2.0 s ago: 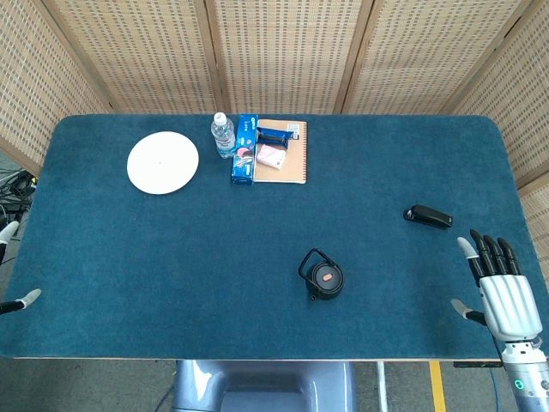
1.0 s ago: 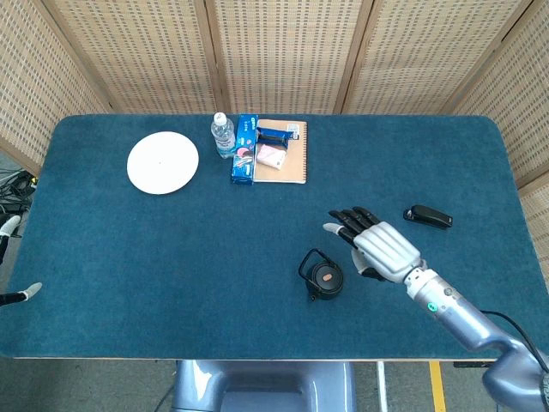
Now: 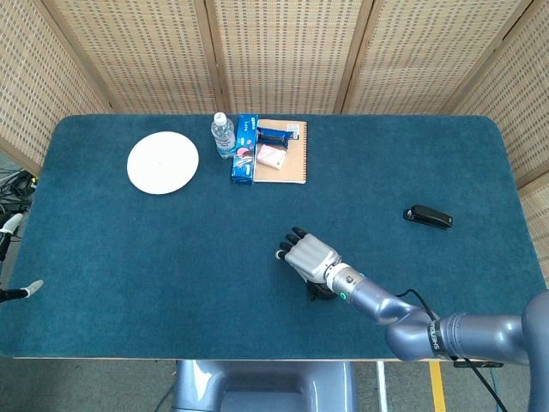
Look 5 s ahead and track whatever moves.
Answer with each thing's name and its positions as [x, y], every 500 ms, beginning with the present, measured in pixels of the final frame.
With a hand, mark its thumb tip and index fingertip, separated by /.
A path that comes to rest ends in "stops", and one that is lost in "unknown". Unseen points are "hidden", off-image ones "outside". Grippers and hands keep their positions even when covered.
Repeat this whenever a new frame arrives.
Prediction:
small black teapot: [324, 278] [324, 278] [331, 280] [349, 284] [354, 285] stops
right robot hand: [303, 275]/[278, 257] [305, 276]/[284, 264] [320, 278]/[300, 264] [353, 294]/[334, 279] [370, 302]/[345, 278] [374, 302]/[344, 271] [377, 312]/[356, 293] [379, 312]/[362, 296] [385, 311]/[370, 298] [389, 311]/[375, 300] [392, 314]/[378, 303]

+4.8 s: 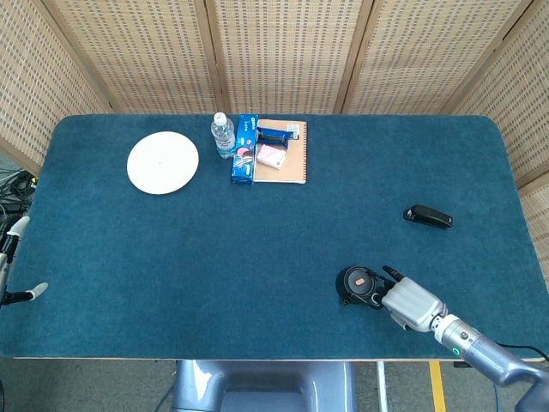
small black teapot: [356, 286] [356, 286] [358, 287] [359, 287] [354, 290] [355, 292] [346, 295] [348, 284] [352, 274] [350, 275] [342, 268]
right robot hand: [391, 313]/[377, 302] [392, 316]/[378, 305] [395, 321]/[381, 309] [396, 326]/[374, 305] [376, 319]/[360, 299] [350, 320]/[355, 293] [337, 317]/[352, 290] [339, 303]/[348, 287] [341, 291]/[346, 285] [337, 289]/[346, 283] [328, 278]/[338, 272]

